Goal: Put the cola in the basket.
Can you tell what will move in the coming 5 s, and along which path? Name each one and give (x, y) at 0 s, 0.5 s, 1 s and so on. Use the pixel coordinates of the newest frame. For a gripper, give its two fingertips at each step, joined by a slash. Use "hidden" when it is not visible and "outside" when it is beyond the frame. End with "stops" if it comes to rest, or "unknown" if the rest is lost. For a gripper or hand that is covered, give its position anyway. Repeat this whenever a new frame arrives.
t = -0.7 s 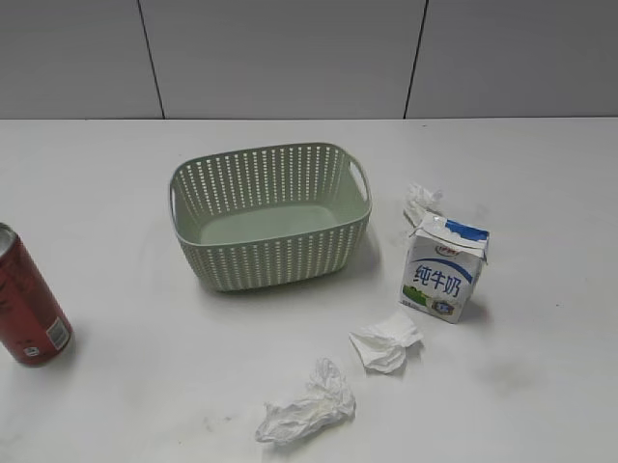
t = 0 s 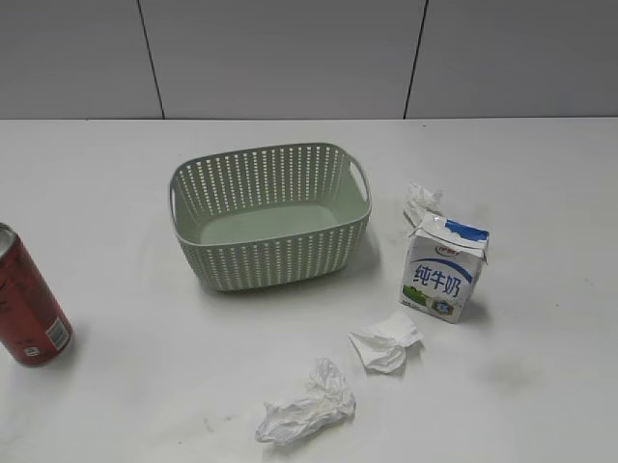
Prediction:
red cola can: (23, 296) (23, 296) (23, 296) (23, 296) (22, 295) (21, 289) (28, 269) (126, 141) (251, 142) (284, 193) (289, 191)
black robot gripper: outside outside outside outside outside (24, 282)/(0, 267) (34, 257)/(5, 243) (141, 124)/(83, 108) (271, 128)/(221, 111) (307, 190)/(261, 171) (288, 187)/(243, 169)

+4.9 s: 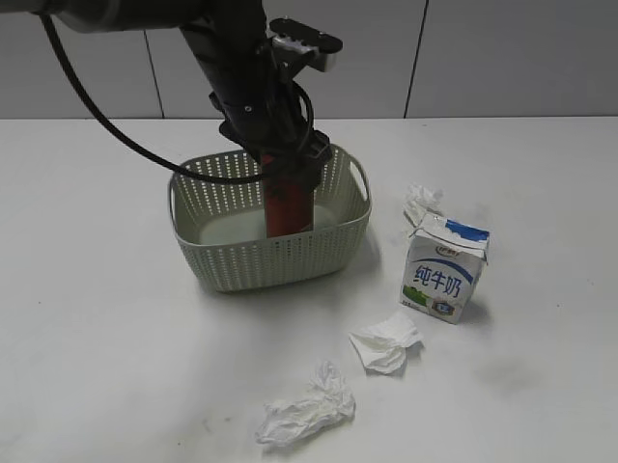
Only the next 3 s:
black robot gripper: (312, 188)/(264, 170) (211, 185)/(177, 168) (109, 182)/(90, 165) (8, 179)/(3, 163) outside outside outside

